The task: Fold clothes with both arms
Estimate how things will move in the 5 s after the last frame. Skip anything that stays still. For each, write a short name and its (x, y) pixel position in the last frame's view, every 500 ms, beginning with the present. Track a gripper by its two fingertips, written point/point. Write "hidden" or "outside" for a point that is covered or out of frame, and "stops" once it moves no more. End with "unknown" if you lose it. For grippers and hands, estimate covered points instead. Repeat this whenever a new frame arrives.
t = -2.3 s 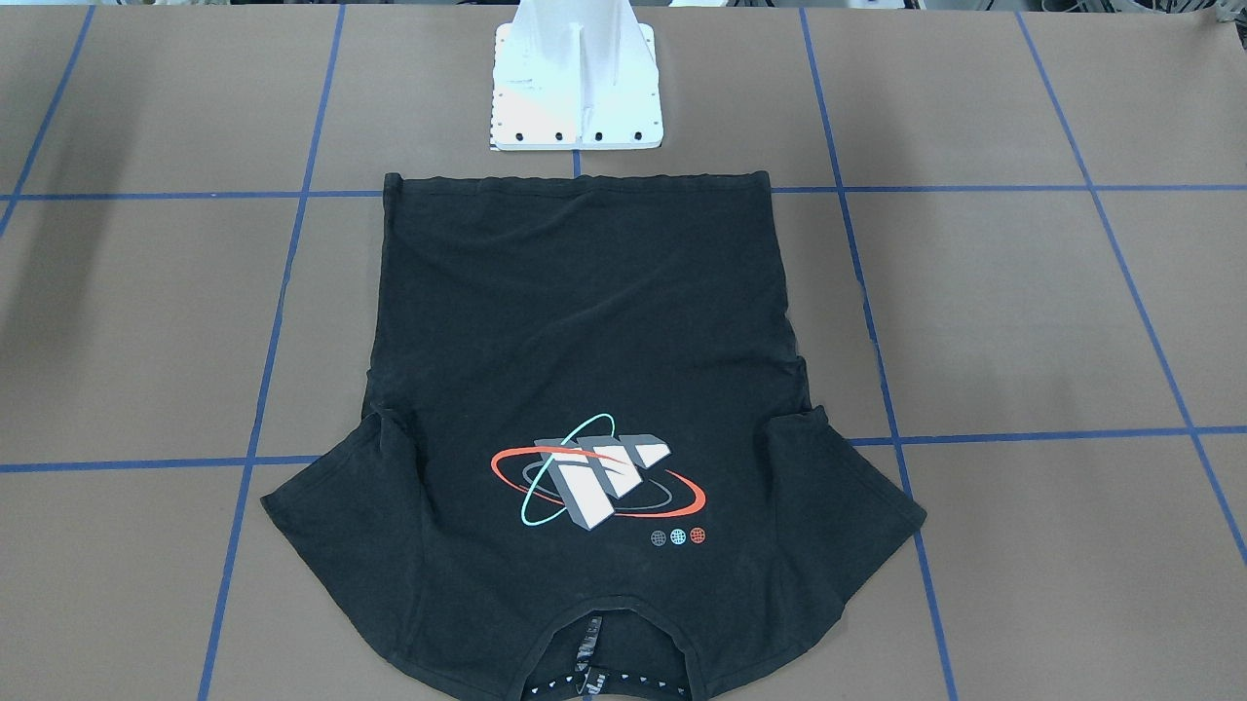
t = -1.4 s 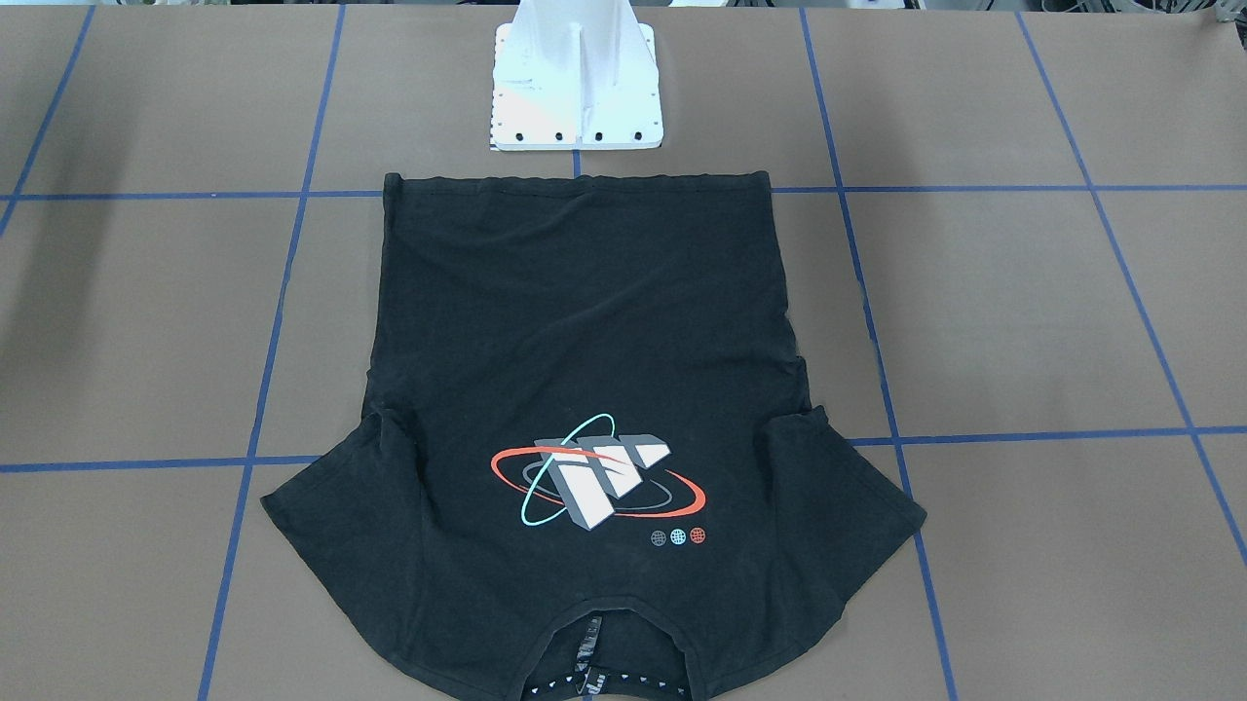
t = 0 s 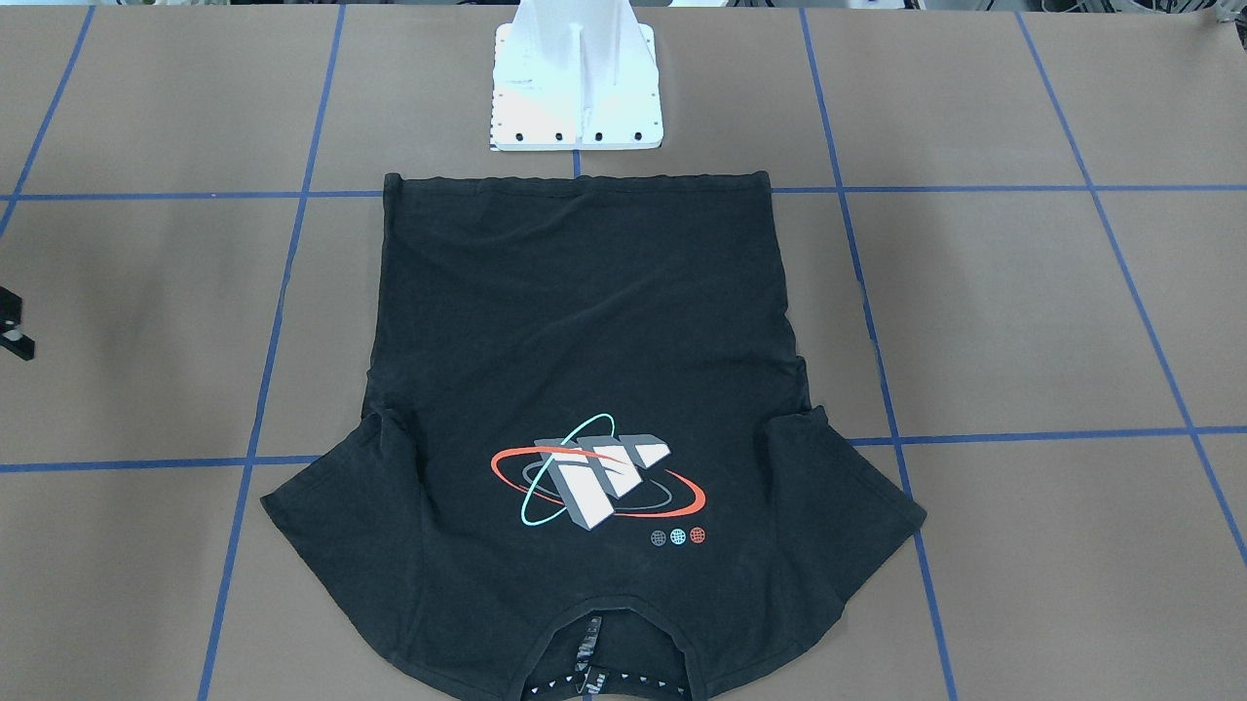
robot's left gripper: outside outside/(1218, 329) outside/(1177, 333) stops
robot's right gripper: (30, 356)/outside (157, 420)/(67, 439) (250, 490)/(171, 503) (292, 502)/(223, 515) (292, 502)/(243, 513) (288, 504)/(254, 512) (279, 507)/(265, 510) (250, 518)/(250, 518) (203, 523)/(203, 523) (220, 532)/(219, 532) (331, 537)/(330, 537)

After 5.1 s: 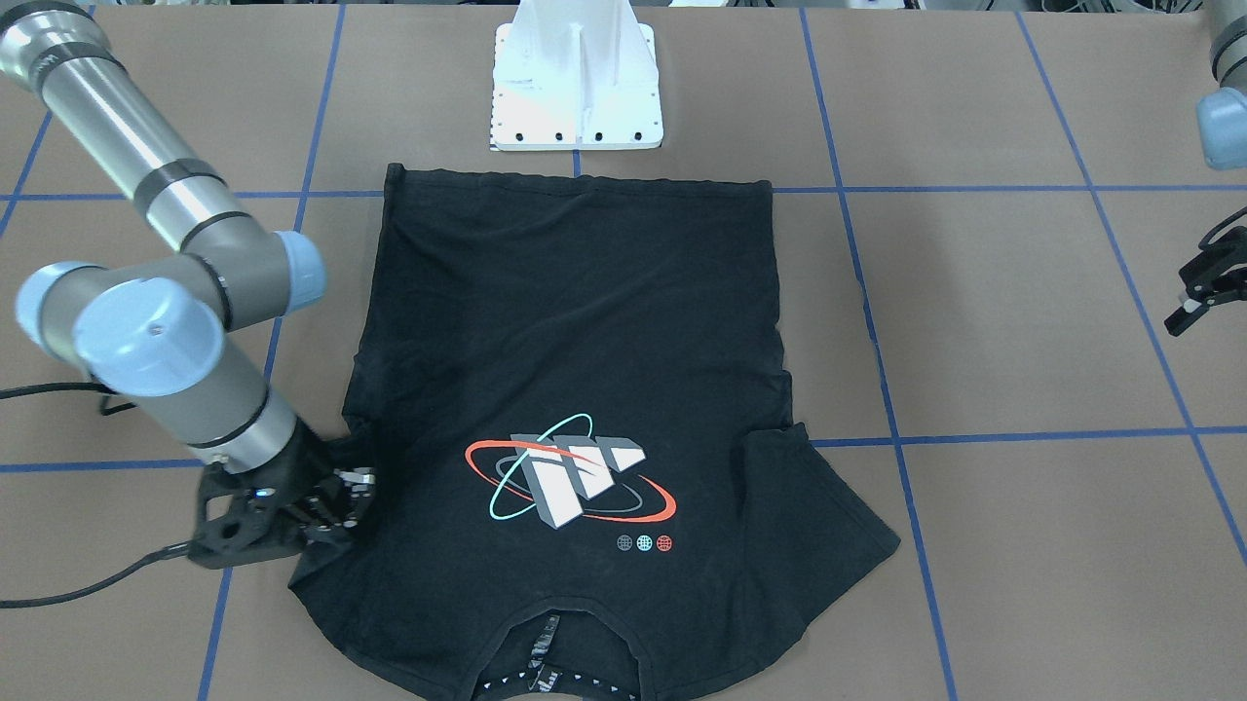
robot's left gripper: outside/(1170, 333) outside/(1170, 334) outside/(1170, 334) outside/(1170, 334) outside/(1164, 336) (1191, 431)/(1108, 402) (1149, 535)/(1065, 520) (996, 543)/(923, 540) (940, 544)/(875, 546) (914, 544)/(862, 545) (904, 543)/(862, 544)
robot's right gripper: (353, 534)/(352, 534) (466, 532)/(465, 532) (499, 544)/(498, 544) (500, 558)/(500, 558) (517, 560)/(480, 561) (514, 535)/(427, 542) (373, 496)/(280, 516) (277, 469)/(183, 492) stops

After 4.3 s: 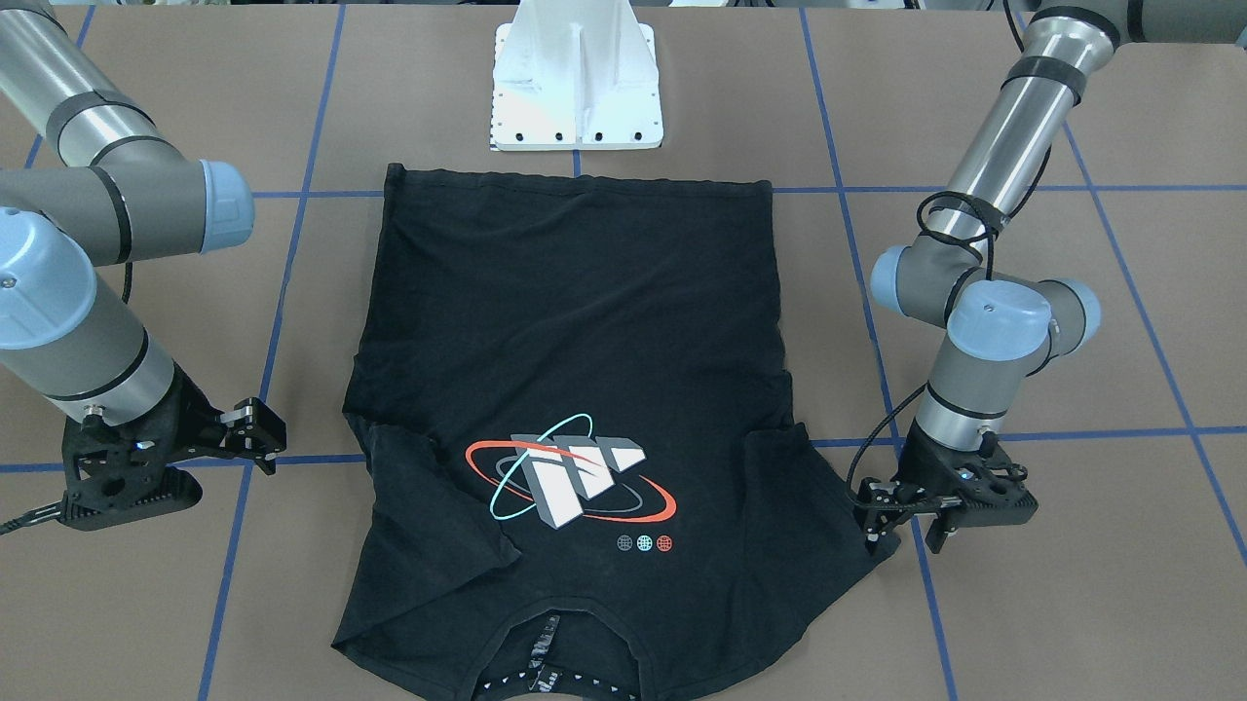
robot's left gripper: (929, 547)/(870, 550) (908, 542)/(859, 543) (901, 544)/(867, 545) (889, 549)/(888, 549) (912, 559)/(911, 559) (891, 566)/(889, 566) (763, 546)/(762, 546) (668, 530)/(667, 530) (656, 540)/(654, 541) (677, 519)/(615, 528) (745, 425)/(674, 421)
robot's right gripper: (271, 468)/(177, 489) (271, 468)/(178, 490) (273, 467)/(181, 489) (278, 465)/(185, 487) (279, 465)/(187, 487) (281, 465)/(189, 487) (282, 464)/(190, 486) (282, 464)/(190, 486) (283, 464)/(192, 486) (286, 464)/(194, 484) (326, 409)/(240, 422)

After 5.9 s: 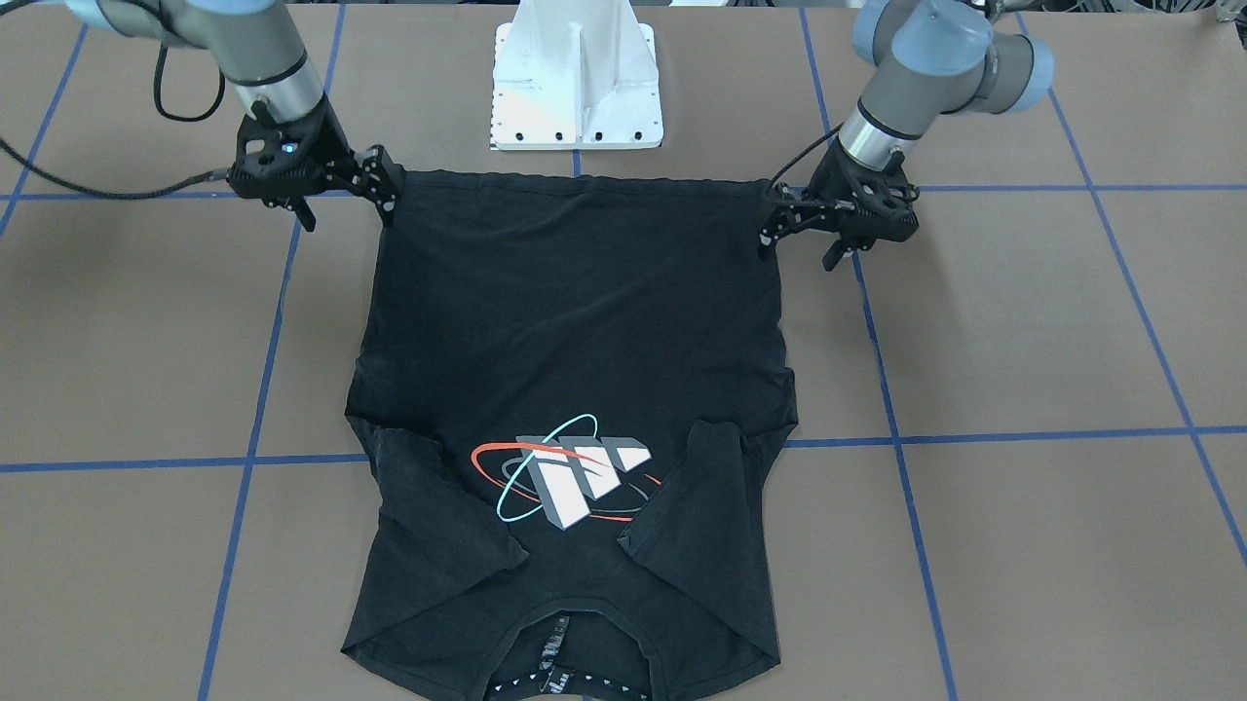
robot's left gripper: (821, 267)/(761, 257) (788, 202)/(734, 193) (809, 184)/(759, 174) (790, 191)/(743, 182) (766, 193)/(749, 190) (765, 194)/(752, 191) (759, 192)/(758, 192) stops
robot's right gripper: (388, 224)/(317, 229) (405, 173)/(339, 176) (415, 163)/(351, 167) (410, 163)/(346, 168) (410, 162)/(346, 168) (409, 165)/(345, 170) (407, 170)/(344, 174) (406, 180)/(344, 184) (410, 179)/(352, 183) (410, 176)/(366, 180) (408, 175)/(376, 177)

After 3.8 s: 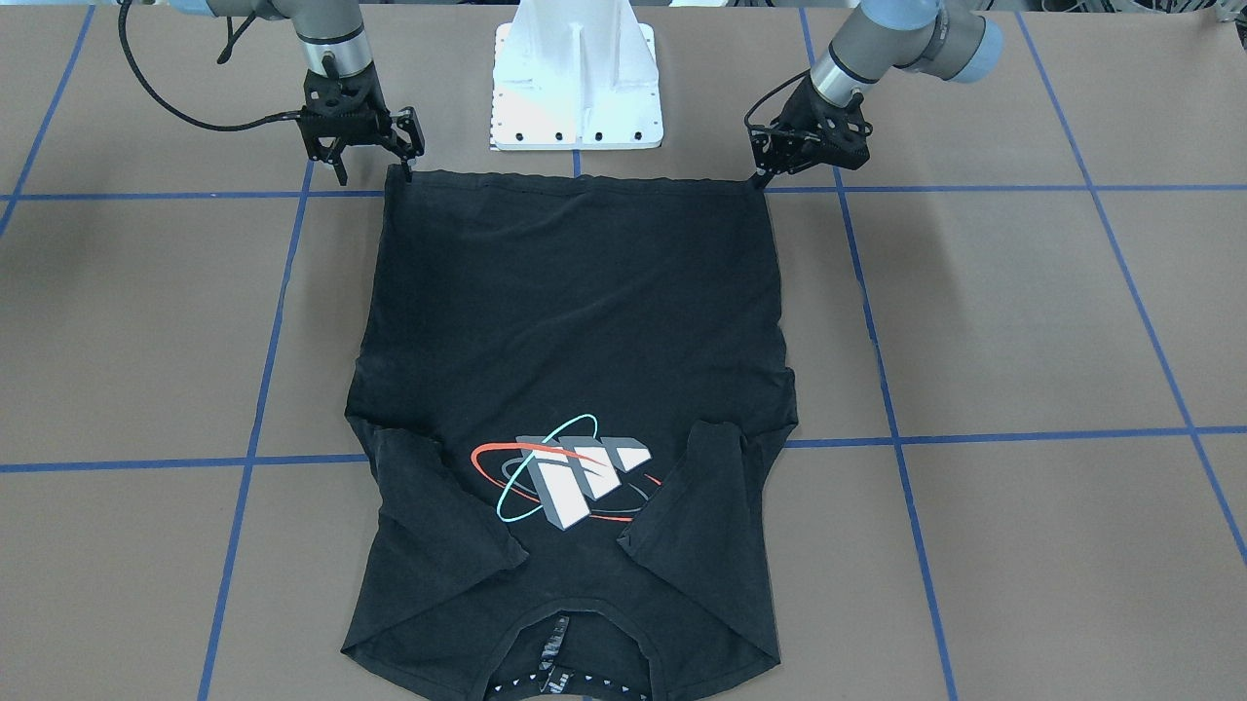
black printed T-shirt: (571, 434) (571, 434) (571, 434) (571, 431) (570, 420) (569, 409) (569, 391) (568, 348) (567, 306) (568, 321) (570, 355)
robot's left gripper: (754, 188)/(754, 187) (752, 185)/(752, 185) (752, 185)/(752, 185) (753, 185)/(752, 185) (753, 185)/(752, 185) (746, 174)/(746, 174) (744, 100)/(744, 100) (741, 25)/(740, 25) (757, 67)/(757, 67) (769, 148)/(769, 148) (769, 204)/(769, 204)
robot's right gripper: (408, 181)/(349, 184) (409, 178)/(364, 181) (409, 175)/(372, 178) (405, 174)/(381, 176) (401, 174)/(395, 175) (401, 168)/(399, 169) (379, 105)/(378, 105) (372, 27)/(370, 27) (350, 68)/(348, 69) (339, 161)/(337, 161) (328, 194)/(326, 194)

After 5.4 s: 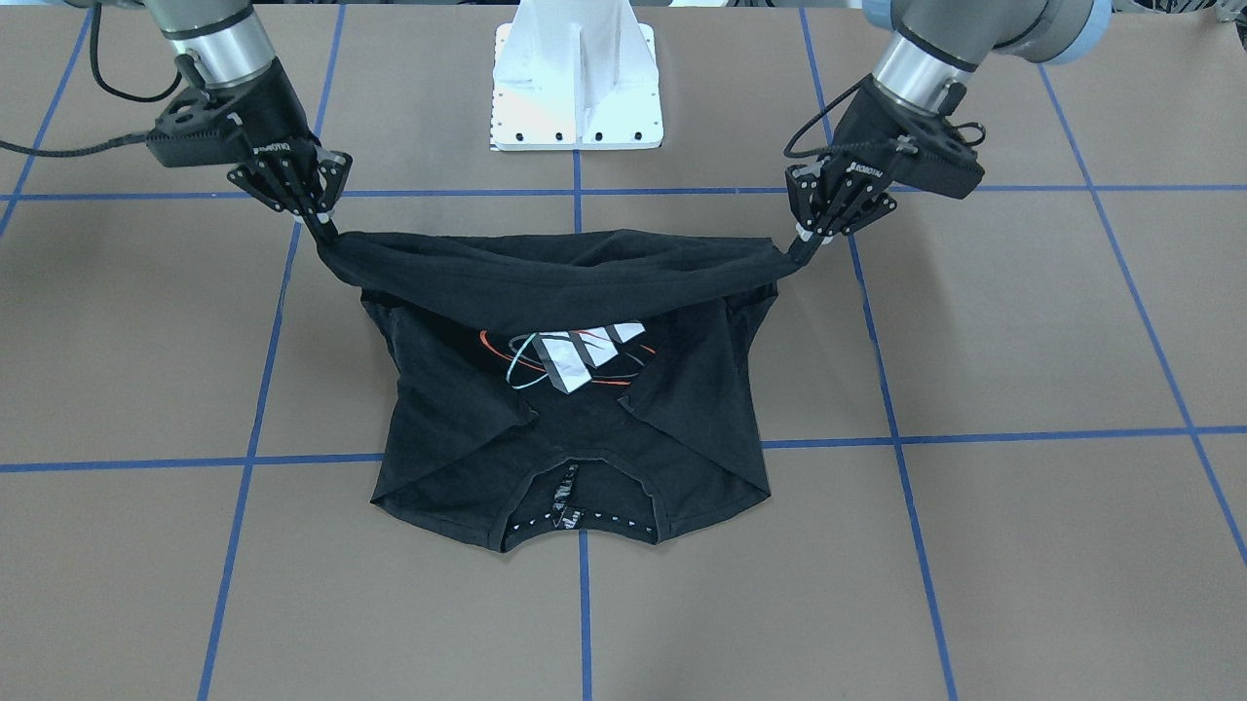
black printed T-shirt: (571, 378) (571, 384) (571, 390) (572, 399) (573, 407) (572, 411) stops
robot's left gripper: (796, 260)/(795, 260) (796, 314)/(796, 314) (796, 355)/(796, 355) (803, 430)/(803, 430) (807, 469)/(807, 469) (806, 487)/(806, 487) (807, 488)/(804, 489) (814, 489)/(797, 490) (825, 476)/(768, 476) (828, 403)/(766, 396) (802, 319)/(746, 305)
robot's right gripper: (330, 240)/(328, 240) (315, 318)/(313, 318) (331, 382)/(329, 382) (328, 426)/(326, 426) (324, 460)/(322, 460) (327, 481)/(325, 481) (322, 487)/(319, 486) (316, 491)/(313, 490) (326, 504)/(283, 498) (335, 488)/(251, 487) (333, 485)/(249, 485)

